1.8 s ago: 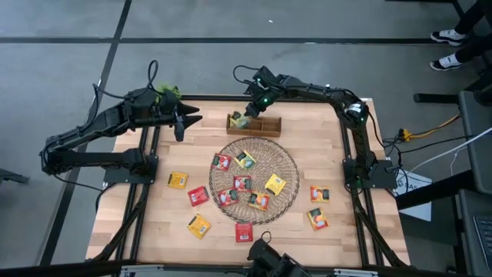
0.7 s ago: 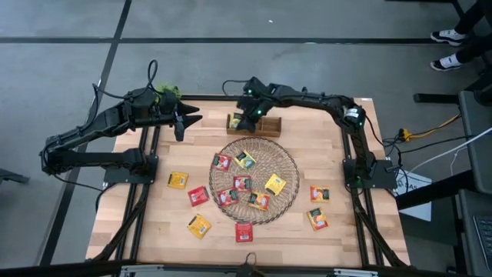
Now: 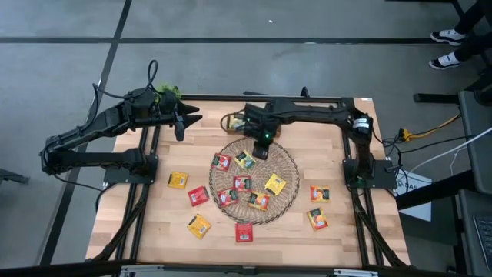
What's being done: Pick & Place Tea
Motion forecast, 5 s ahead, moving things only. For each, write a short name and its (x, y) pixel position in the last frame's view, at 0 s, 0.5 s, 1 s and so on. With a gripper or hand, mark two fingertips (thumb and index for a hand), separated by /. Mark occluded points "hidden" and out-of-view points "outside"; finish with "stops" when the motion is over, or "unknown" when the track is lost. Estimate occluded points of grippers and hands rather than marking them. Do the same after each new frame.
yellow tea bag: (275, 184) (275, 184) (275, 184) (275, 184) (275, 184) (275, 184) (275, 184) (275, 184) (275, 184) (274, 183) (265, 175)
robot's right gripper: (257, 153)/(257, 153) (264, 173)/(264, 171) (263, 176)/(266, 169) (270, 184)/(274, 178) (277, 190)/(279, 182) (276, 188)/(275, 180) (274, 183)/(273, 175) (274, 182)/(273, 174) (274, 182)/(274, 174) (274, 179)/(274, 178) (264, 171)/(264, 171)

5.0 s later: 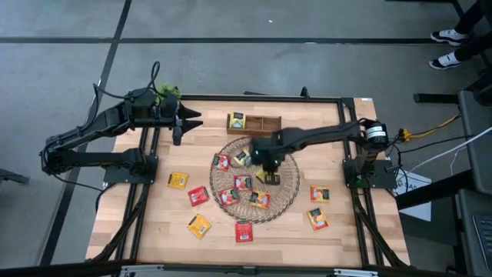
yellow tea bag: (265, 175) (245, 156) (245, 154) (244, 155) (243, 158) (242, 160) (240, 160) (240, 160) (238, 156) (233, 142) (231, 138)
robot's left gripper: (202, 116)/(203, 123) (207, 131)/(205, 140) (219, 142)/(217, 152) (228, 147)/(225, 157) (231, 148)/(229, 158) (231, 148)/(229, 159) (235, 151)/(232, 160) (234, 155)/(234, 155) (231, 157)/(231, 157) (226, 142)/(226, 142) (224, 136)/(224, 136)
robot's right gripper: (264, 171)/(264, 171) (246, 153)/(246, 153) (244, 150)/(244, 150) (243, 151)/(243, 151) (240, 154)/(240, 154) (240, 157)/(240, 157) (239, 156)/(239, 156) (239, 155)/(239, 155) (241, 151)/(241, 150) (241, 149)/(241, 146) (236, 138)/(236, 134)

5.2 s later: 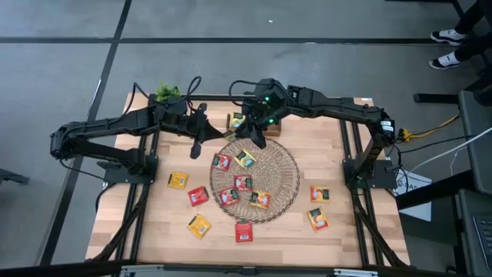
yellow tea bag: (231, 136) (230, 138) (230, 138) (230, 138) (229, 138) (229, 138) (229, 138) (229, 138) (233, 130) (233, 122) (229, 123)
hand on the left: outside outside outside outside outside outside outside outside (444, 17)/(446, 21) (388, 39)/(385, 44) (379, 66)/(375, 69)
hand on the right: outside outside outside outside outside outside outside (469, 71)/(472, 77) (432, 72)/(432, 79) (399, 61)/(395, 70) (397, 66)/(402, 79)
robot's left gripper: (224, 137)/(224, 137) (222, 138)/(222, 138) (223, 138)/(223, 138) (221, 138)/(221, 138) (222, 137)/(222, 137) (221, 137)/(221, 137) (221, 137)/(221, 137) (221, 136)/(221, 137) (217, 134)/(217, 134) (212, 127)/(212, 127) (212, 126)/(212, 127)
robot's right gripper: (236, 137)/(236, 133) (235, 134)/(235, 130) (232, 134)/(232, 130) (232, 135)/(232, 130) (230, 136)/(230, 131) (229, 135)/(229, 130) (228, 133)/(228, 133) (230, 133)/(230, 133) (234, 121)/(234, 121) (232, 114)/(232, 114) (231, 117)/(231, 117)

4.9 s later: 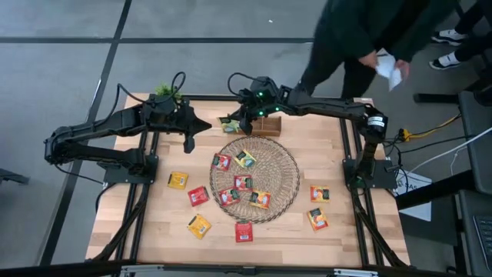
yellow tea bag: (228, 125) (231, 119) (238, 117) stops
hand on the left: (377, 64)/(374, 68) (383, 73)/(379, 75) outside outside outside outside outside outside outside outside outside
robot's right gripper: (230, 118)/(230, 118) (234, 112)/(234, 112) (242, 108)/(242, 108) (241, 110)/(241, 110) (241, 112)/(241, 112) (241, 113)/(241, 113) (241, 111)/(241, 111) (241, 111)/(242, 109) (239, 113)/(240, 111) (232, 115)/(232, 115) (241, 103)/(241, 103)

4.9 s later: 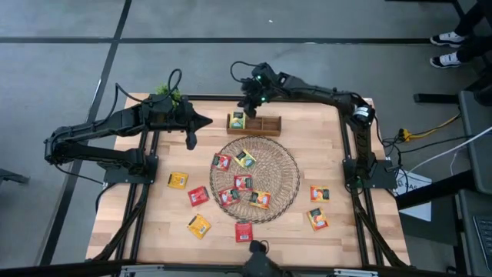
robot's right gripper: (238, 105)/(238, 105) (246, 100)/(246, 100) (244, 105)/(244, 105) (243, 110)/(243, 110) (242, 108)/(242, 108) (243, 109)/(243, 109) (240, 114)/(240, 114) (239, 113)/(239, 113) (238, 111)/(238, 111) (237, 130)/(237, 130) (237, 125)/(237, 125)

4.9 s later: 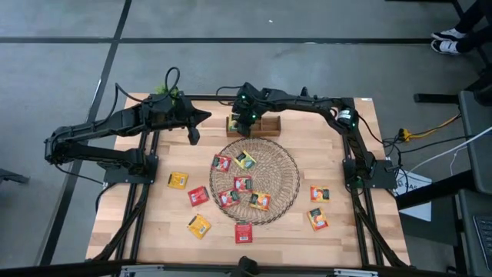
robot's left gripper: (212, 115)/(212, 115) (222, 126)/(222, 126) (230, 126)/(230, 126) (233, 130)/(233, 131) (234, 129)/(234, 129) (235, 128)/(235, 128) (235, 130)/(235, 130) (234, 130)/(234, 130) (234, 130)/(234, 130) (240, 123)/(240, 123) (245, 113)/(245, 113)
robot's right gripper: (235, 127)/(235, 127) (247, 109)/(247, 109) (258, 100)/(258, 100) (267, 99)/(267, 99) (270, 102)/(270, 101) (270, 102)/(270, 101) (270, 102)/(270, 101) (270, 101)/(270, 101) (270, 101)/(270, 101) (270, 101)/(270, 101) (272, 108)/(272, 108)

